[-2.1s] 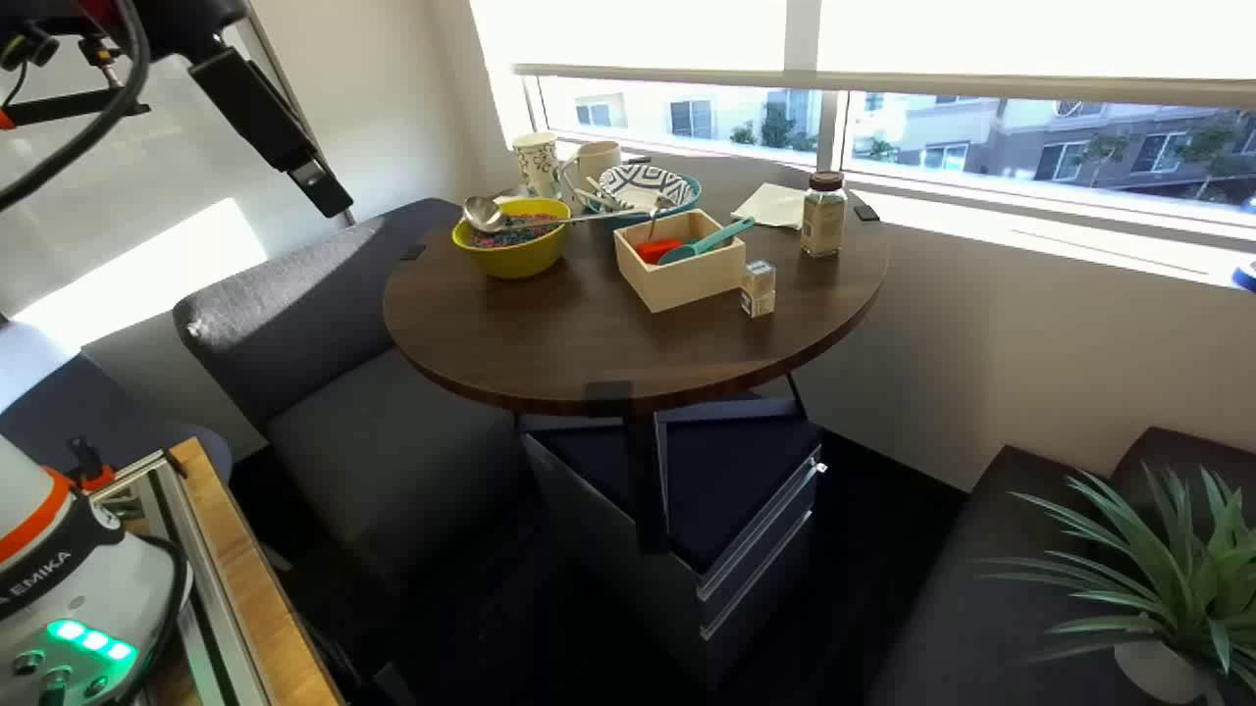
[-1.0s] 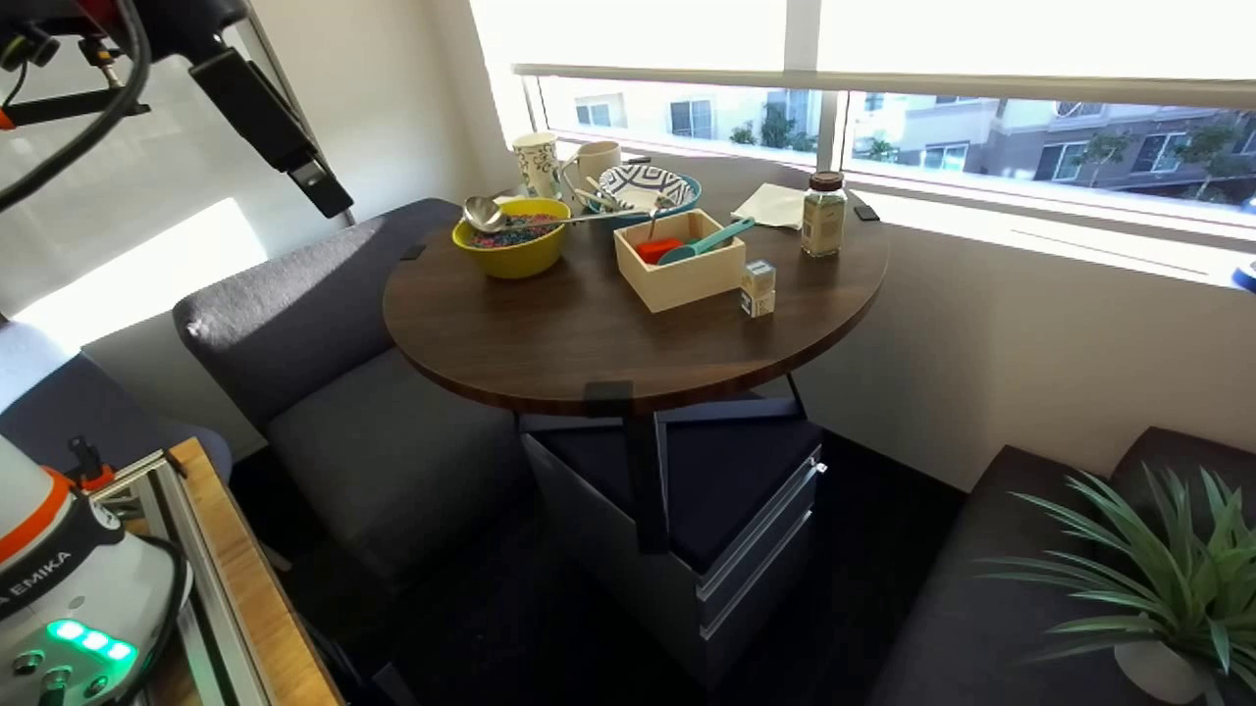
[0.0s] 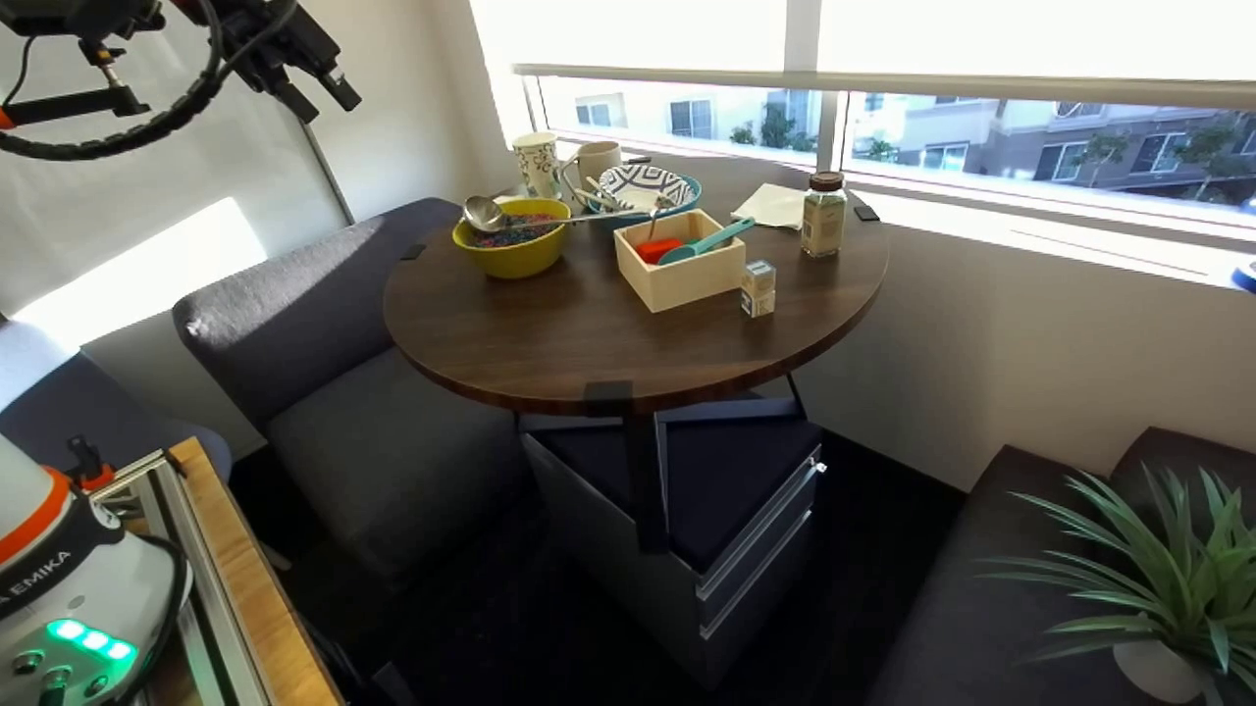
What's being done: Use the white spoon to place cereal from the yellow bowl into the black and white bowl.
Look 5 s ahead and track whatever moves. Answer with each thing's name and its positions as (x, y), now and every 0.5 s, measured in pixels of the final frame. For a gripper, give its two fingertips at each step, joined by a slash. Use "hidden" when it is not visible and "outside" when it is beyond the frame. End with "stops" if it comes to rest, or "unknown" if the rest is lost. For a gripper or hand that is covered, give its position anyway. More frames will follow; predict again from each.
gripper: (356, 107)/(317, 120) (374, 155)/(337, 158) (394, 182)/(362, 178) (397, 181)/(365, 177) (398, 179)/(366, 176) (422, 180)/(395, 177) (457, 198)/(428, 191) (483, 202)/(452, 194) (494, 204)/(463, 197) (499, 209)/(473, 204) (499, 212)/(488, 210)

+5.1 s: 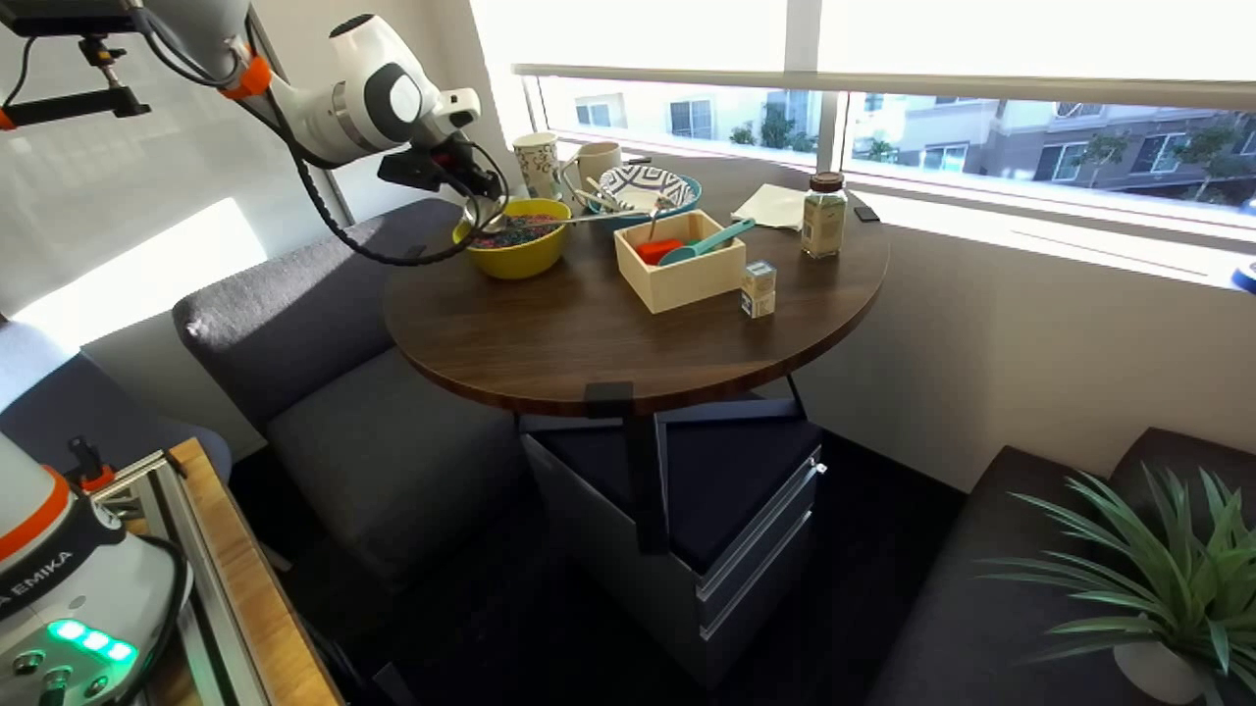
white spoon: (487, 200) (486, 199) (475, 193) (451, 181) (440, 175) (435, 177) (443, 204) (448, 219) (456, 225) (466, 227) (476, 230)
gripper: (500, 212)/(490, 210) (499, 212)/(495, 211) (488, 206)/(483, 204) (456, 177)/(452, 175) (437, 163)/(435, 162) (439, 181)/(439, 179) (448, 211)/(448, 208) (450, 225)/(451, 221) (455, 230)/(456, 226) (467, 234)/(468, 230) (483, 234)/(484, 230)

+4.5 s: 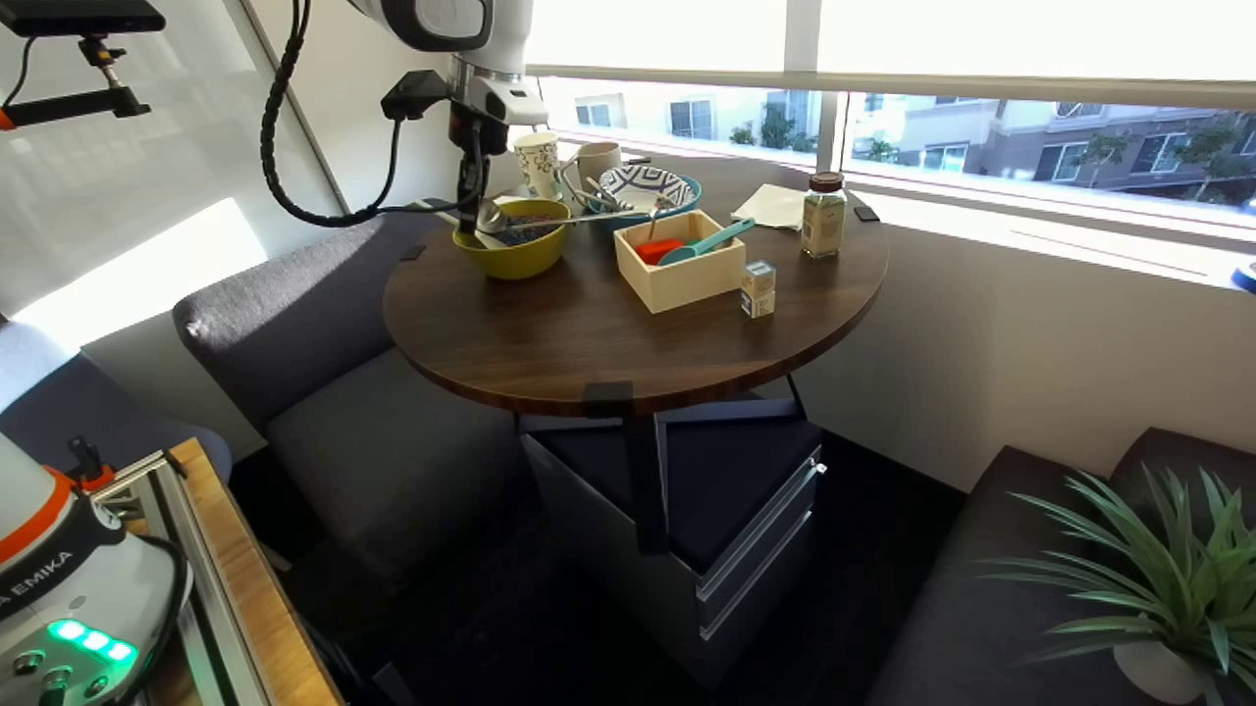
white spoon: (467, 227) (476, 230) (484, 233) (487, 235) (488, 235) (485, 233) (483, 231) (483, 231) (484, 222) (495, 201) (535, 177)
gripper: (467, 234)/(469, 230) (484, 235)/(485, 230) (490, 239)/(490, 234) (496, 241)/(496, 237) (499, 242)/(499, 239) (494, 239)/(494, 235) (492, 236)/(492, 233) (491, 235)/(492, 232) (489, 226)/(490, 224) (497, 202)/(498, 199) (535, 171)/(535, 168)

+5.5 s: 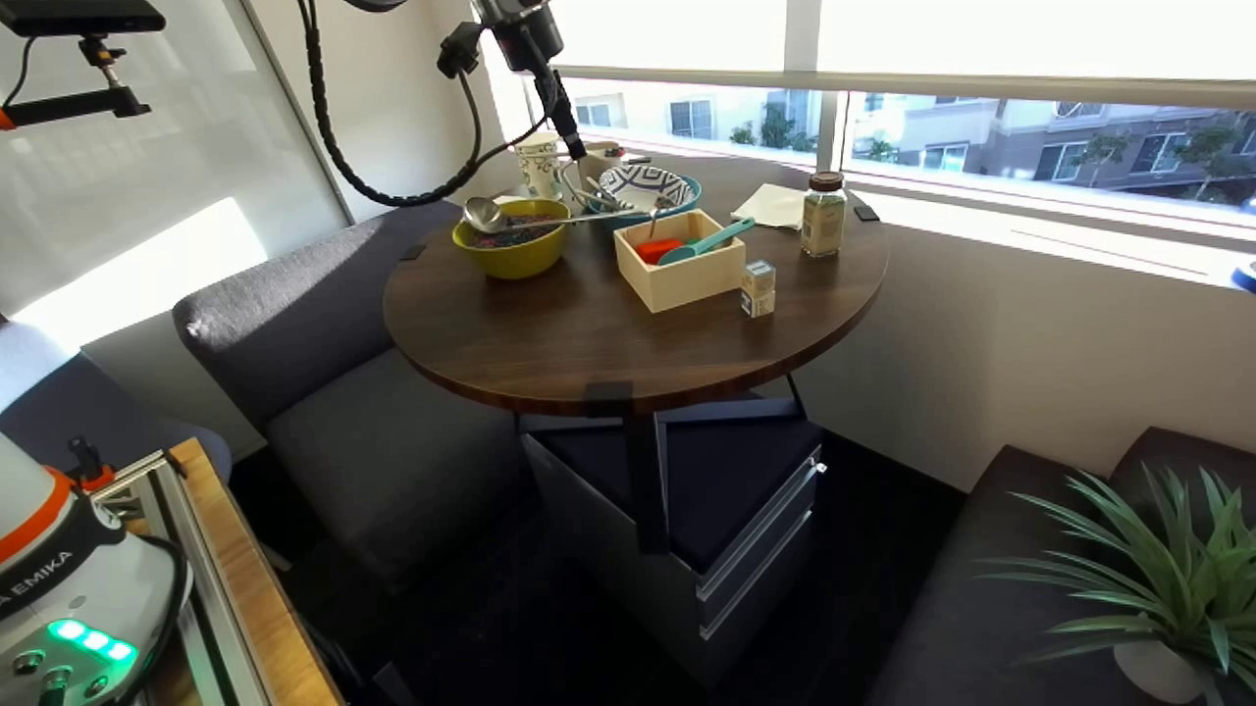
white spoon: (573, 155) (589, 162) (597, 165) (602, 162) (607, 158) (609, 154) (605, 151) (598, 155) (589, 163) (548, 149) (491, 171)
gripper: (581, 158)/(580, 155) (599, 167)/(597, 165) (604, 171)/(602, 171) (614, 162)/(612, 164) (617, 152)/(615, 157) (620, 145)/(619, 152) (616, 143)/(614, 150) (616, 150)/(613, 157) (603, 164)/(601, 170) (560, 146)/(558, 149) (490, 169)/(491, 169)

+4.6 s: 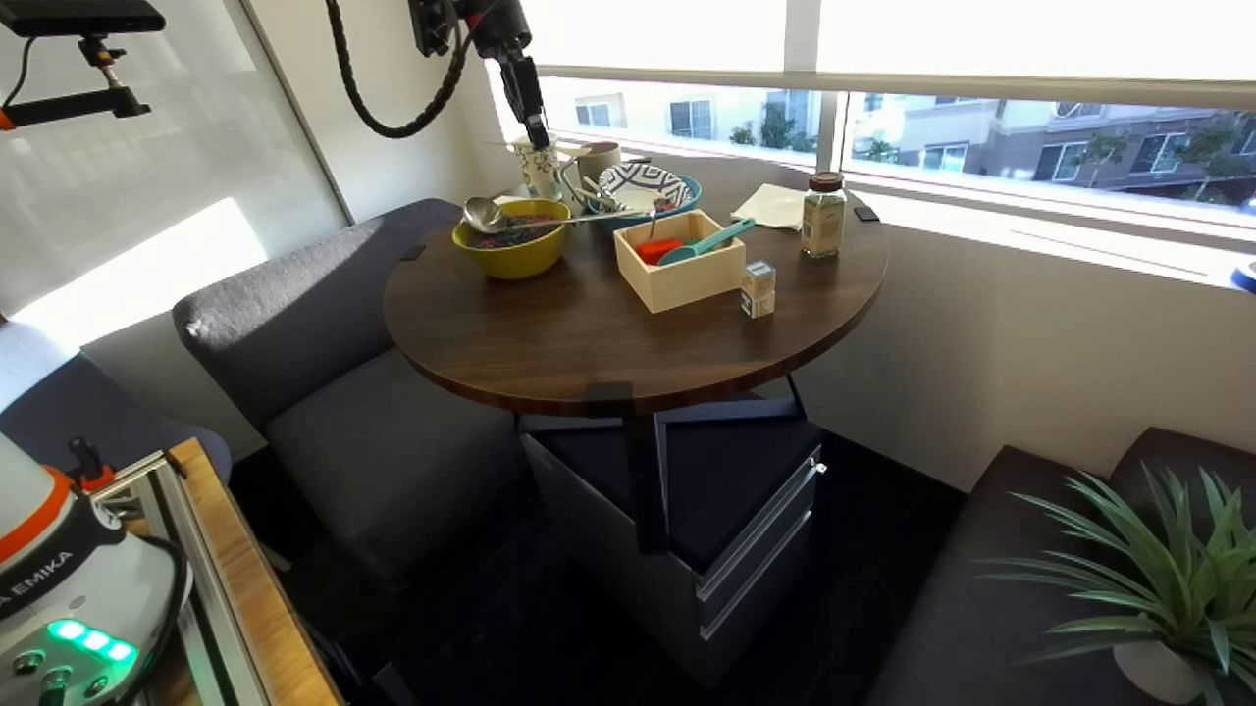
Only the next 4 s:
white spoon: (536, 147) (480, 176) (466, 208) (464, 225) (470, 230) (479, 233) (486, 236) stops
gripper: (545, 146)/(544, 148) (482, 177)/(483, 176) (469, 212)/(471, 209) (467, 231)/(469, 228) (466, 234)/(467, 230) (478, 241)/(478, 237) (496, 245)/(496, 241) (497, 247)/(496, 240) (502, 237)/(496, 216)

